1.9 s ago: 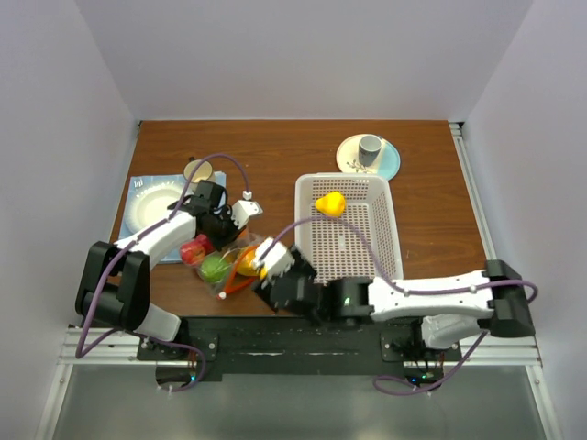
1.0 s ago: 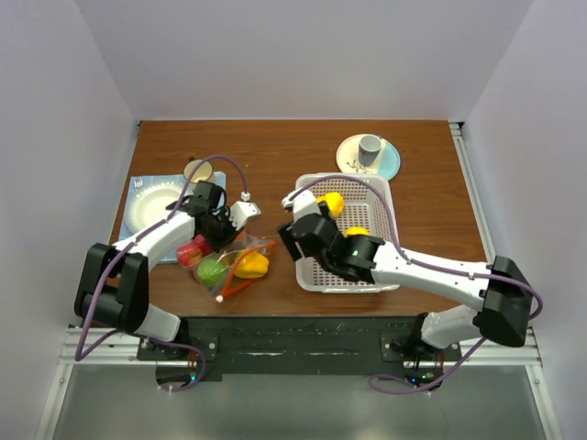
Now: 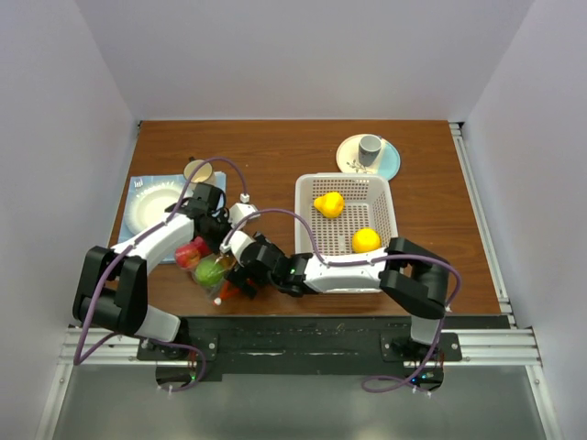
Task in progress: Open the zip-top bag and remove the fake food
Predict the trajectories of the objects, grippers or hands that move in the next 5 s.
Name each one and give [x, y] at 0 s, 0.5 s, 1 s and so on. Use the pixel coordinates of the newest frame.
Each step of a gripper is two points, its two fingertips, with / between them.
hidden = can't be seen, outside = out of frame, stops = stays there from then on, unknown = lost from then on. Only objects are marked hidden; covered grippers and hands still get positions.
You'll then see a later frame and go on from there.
clear zip-top bag with orange zipper: [223, 262] [222, 263] [223, 266] [223, 266] [223, 263] [223, 263] [227, 260] [235, 258] [236, 256] [237, 253] [243, 263]
yellow bell pepper: hidden hidden [268, 243] [341, 207] [360, 209] stops
bumpy green fruit: [209, 270] [208, 273] [207, 278] [206, 278] [206, 278] [206, 278] [219, 277] hidden [230, 269] hidden [243, 272]
orange fruit: hidden hidden [231, 235] [231, 233] [228, 229] [227, 229] [230, 227] [242, 225] [244, 224] [248, 225] hidden
deep red apple: [201, 246] [201, 246] [200, 246] [201, 242] [202, 241] [202, 242] [209, 246] hidden hidden hidden [233, 247]
red-yellow apple: [187, 256] [187, 256] [186, 257] [184, 258] [184, 258] [185, 259] [198, 268] [209, 268] [210, 267] [212, 269] [216, 269]
robot's left gripper: [225, 247]/[227, 249] [225, 247]/[226, 249] [225, 248]/[226, 250] [226, 241]/[226, 243] [212, 219]/[213, 220] [184, 243]/[185, 244] [192, 250]/[195, 254] [206, 256]/[208, 259] stops
robot's right gripper: [243, 281]/[261, 255] [242, 283]/[252, 268] [274, 256]/[289, 240] [322, 234]/[351, 222] [305, 230]/[337, 217] [258, 281]/[281, 259] [234, 286]/[256, 261] [228, 290]/[249, 265] [228, 285]/[247, 263] [217, 275]/[240, 250] [228, 264]/[252, 239]

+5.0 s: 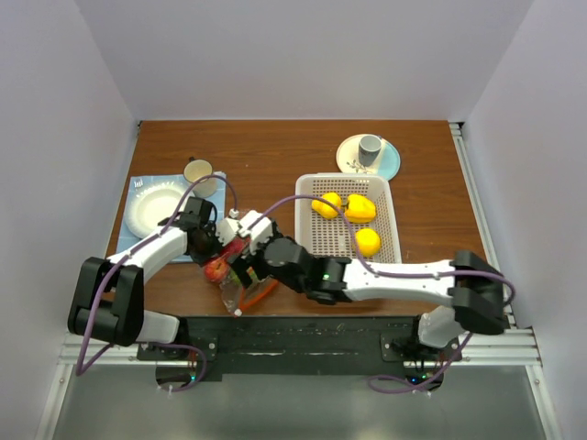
bumpy green fruit: [243, 272] [245, 272] [244, 273] [236, 268] [234, 269] hidden hidden [270, 250] [311, 248] [332, 237] [339, 238]
robot's right gripper: [231, 264]/[254, 240] [260, 278]/[261, 276] [259, 283]/[261, 280] [246, 274]/[262, 257] [229, 283]/[245, 263] [215, 284]/[234, 262] [228, 287]/[243, 268] [272, 256]/[293, 239] [316, 234]/[347, 225] [278, 263]/[279, 261] [260, 285]/[263, 281]

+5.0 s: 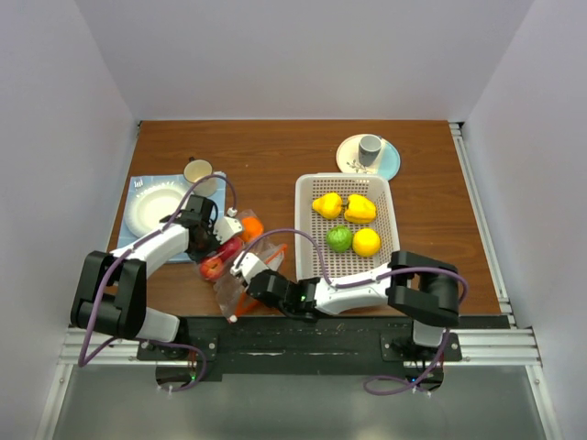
clear zip-top bag with orange zipper: [243, 265] [240, 258] [240, 247] [241, 247] [246, 248] [253, 252] [259, 255] stops
brown kiwi: [250, 258] hidden hidden hidden hidden hidden [331, 280] hidden hidden hidden hidden
orange fruit: [250, 229] [248, 225] [243, 215] [244, 216] [244, 219] [246, 220] [249, 221] [252, 221] hidden [254, 215] [257, 216]
deep red apple: [230, 247] [229, 248] [228, 247] [230, 245] [235, 242] [238, 243] [242, 244] [248, 244] hidden [248, 237] [247, 236]
red-yellow apple: [211, 268] [212, 266] [216, 263] [218, 262] [225, 264] [232, 267] [236, 269] [243, 269] [245, 269] [240, 261] [230, 261]
robot's left gripper: [199, 254]/[199, 255] [199, 254]/[199, 255] [199, 255]/[199, 255] [199, 254]/[199, 254] [205, 214]/[205, 214] [214, 235]/[214, 235] [223, 239]/[227, 244] [222, 236]/[237, 252] [229, 248]/[233, 252] [213, 229]/[222, 237] [212, 234]/[224, 244]
robot's right gripper: [258, 286]/[262, 281] [236, 272]/[259, 250] [239, 261]/[262, 242] [249, 258]/[262, 247] [272, 257]/[287, 247] [293, 256]/[308, 246] [322, 245]/[354, 234] [305, 244]/[337, 231] [248, 253]/[276, 235] [252, 251]/[280, 239] [247, 262]/[274, 251]

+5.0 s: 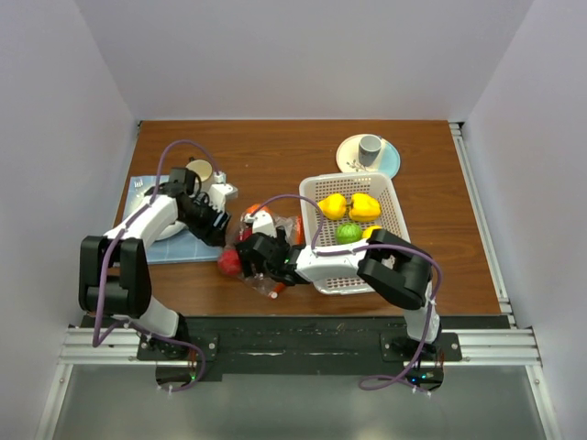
clear zip-top bag with orange zipper: [261, 251] [260, 251] [259, 249] [249, 235] [241, 221] [236, 223] [252, 221] [260, 223] [248, 238] [229, 261] [218, 278]
brown kiwi: hidden hidden hidden hidden hidden hidden hidden [359, 263] [359, 265] hidden [360, 280]
orange fruit: [257, 216] [255, 215] [256, 212] [251, 201] [243, 201] [246, 226] [253, 231] [257, 232] hidden [298, 239] [299, 237]
deep red apple: [247, 236] [246, 236] [245, 234] [240, 224] [236, 216] [236, 217] [236, 219] [237, 215] stops
red-yellow apple: [230, 261] [228, 261] [228, 258] [224, 244] [219, 238] [210, 244] [229, 241] [235, 239] [219, 251] [202, 270] [187, 281]
robot's left gripper: [213, 234]/[225, 244] [219, 227]/[235, 241] [232, 237]/[233, 238] [228, 224]/[228, 224] [226, 219]/[226, 219] [223, 235]/[223, 235] [235, 199]/[235, 199] [248, 218]/[248, 218] [213, 233]/[213, 233] [194, 264]/[194, 264] [187, 265]/[187, 265]
robot's right gripper: [247, 262]/[274, 251] [245, 262]/[272, 251] [245, 261]/[271, 251] [243, 253]/[271, 238] [256, 264]/[283, 247] [257, 266]/[284, 249] [264, 270]/[290, 254] [264, 263]/[293, 246] [268, 263]/[296, 246] [268, 254]/[295, 238] [273, 245]/[300, 231]

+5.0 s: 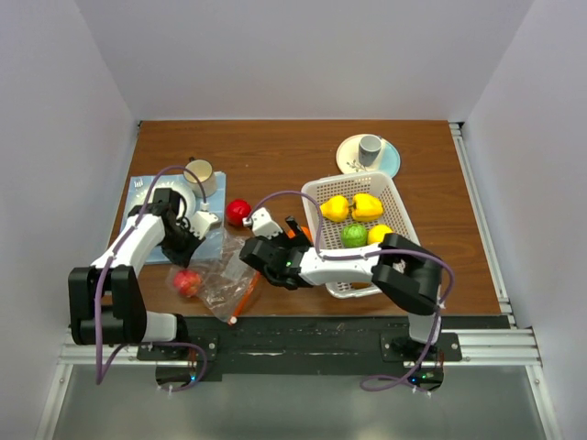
clear zip-top bag with orange zipper: [218, 278] [219, 278] [222, 272] [230, 258] [231, 266] [228, 276] [225, 278] [223, 282] [225, 281] [250, 258] [266, 227]
bumpy green fruit: [354, 236] [359, 235] [361, 236] [359, 239] [349, 253] [347, 252] [347, 252] [347, 252] hidden [347, 252] [347, 253]
orange fruit: [299, 237] [297, 233] [296, 230] hidden hidden hidden hidden [360, 233] [360, 233] [360, 233] hidden
deep red apple: [238, 212] [238, 212] [238, 212] [238, 212] [236, 211] [223, 206] [219, 204] [218, 203] [223, 207] hidden hidden
red-yellow apple: [187, 281] [187, 281] [188, 275] [191, 258] [198, 279] [194, 286] [192, 287] [188, 290] [190, 285] [213, 251] [229, 218]
robot's left gripper: [187, 265]/[187, 265] [187, 265]/[187, 265] [188, 264]/[188, 264] [194, 239]/[194, 239] [196, 266]/[196, 266] [192, 270]/[192, 270] [192, 272]/[192, 272] [189, 276]/[189, 276] [189, 272]/[189, 272] [212, 235]/[212, 235] [239, 199]/[239, 199]
robot's right gripper: [274, 245]/[300, 230] [290, 239]/[312, 226] [282, 231]/[303, 219] [330, 202]/[362, 197] [279, 194]/[309, 185] [238, 215]/[263, 202] [222, 206]/[246, 193] [206, 200]/[230, 186] [218, 213]/[234, 202] [264, 183]/[286, 172] [328, 208]/[352, 204]

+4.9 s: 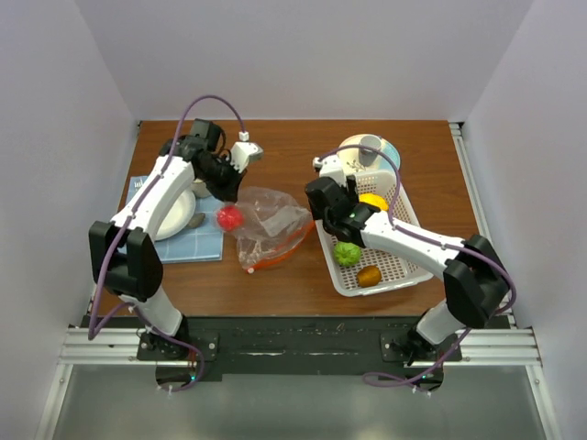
clear zip-top bag with orange zipper: [266, 226] [265, 228] [269, 245] [269, 245] [269, 245] [268, 239] [265, 238] [263, 202] [255, 222] [241, 237] [237, 242]
white perforated basket: [371, 233] [371, 233] [371, 233] [371, 233] [371, 233] [371, 233] [371, 233] [366, 230] [365, 232] [346, 228] [343, 228]
yellow pear: hidden hidden hidden [344, 204] [344, 204] [344, 204] [344, 204] [341, 204] [339, 207] [324, 202] [320, 202]
yellow lemon: hidden hidden hidden [387, 238] [387, 238] [387, 238] [387, 238] [386, 236] [384, 240] [366, 235] [363, 235]
yellow bell pepper: [371, 205] [371, 205] [373, 205] [373, 205] [373, 205] [373, 205] [373, 205] [372, 203] [371, 207] [353, 207] [350, 209]
orange fruit: hidden hidden hidden [361, 234] [361, 234] [361, 234] [361, 234] [358, 233] [357, 238] [339, 237] [336, 237]
deep red apple: hidden [334, 226] [335, 226] [338, 223] [338, 223] [338, 223] [338, 223] [334, 223] [334, 227] [317, 223] [315, 223]
red-yellow apple: [229, 217] [230, 223] [238, 253] [238, 254] [240, 254] [239, 247] [237, 243] [258, 205] [264, 222] [247, 233] [244, 234]
robot's left gripper: [237, 201]/[237, 201] [240, 204]/[240, 204] [223, 207]/[241, 226] [225, 224]/[243, 243] [218, 250]/[232, 272] [219, 243]/[232, 262] [222, 249]/[222, 249] [225, 217]/[225, 217] [212, 243]/[212, 243] [179, 240]/[191, 264] [198, 183]/[215, 211]
robot's right gripper: [323, 203]/[347, 198] [328, 206]/[361, 202] [307, 208]/[340, 202] [280, 241]/[310, 227] [291, 250]/[321, 237] [291, 251]/[322, 238] [291, 252]/[322, 239] [289, 254]/[319, 242] [293, 263]/[322, 249] [275, 259]/[303, 243] [275, 252]/[303, 236]

